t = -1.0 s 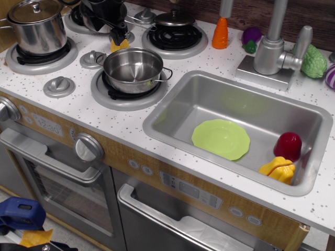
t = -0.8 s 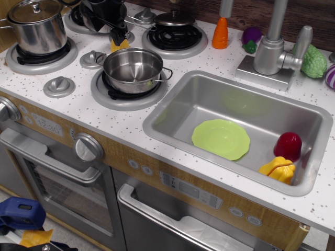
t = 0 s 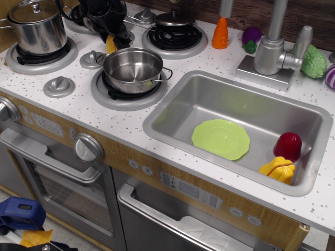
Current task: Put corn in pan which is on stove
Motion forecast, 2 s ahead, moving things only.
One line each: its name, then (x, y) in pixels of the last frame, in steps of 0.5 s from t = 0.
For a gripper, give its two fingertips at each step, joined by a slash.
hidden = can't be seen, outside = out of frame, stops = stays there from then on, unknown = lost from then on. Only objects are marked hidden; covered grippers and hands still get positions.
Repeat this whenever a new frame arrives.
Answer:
yellow toy corn: (115, 45) (118, 32) (122, 9) (123, 29) (122, 65)
black robot gripper: (124, 52)/(106, 42) (127, 41)/(108, 30) (132, 22)/(113, 10) (136, 37)/(112, 24) (140, 50)/(111, 37)

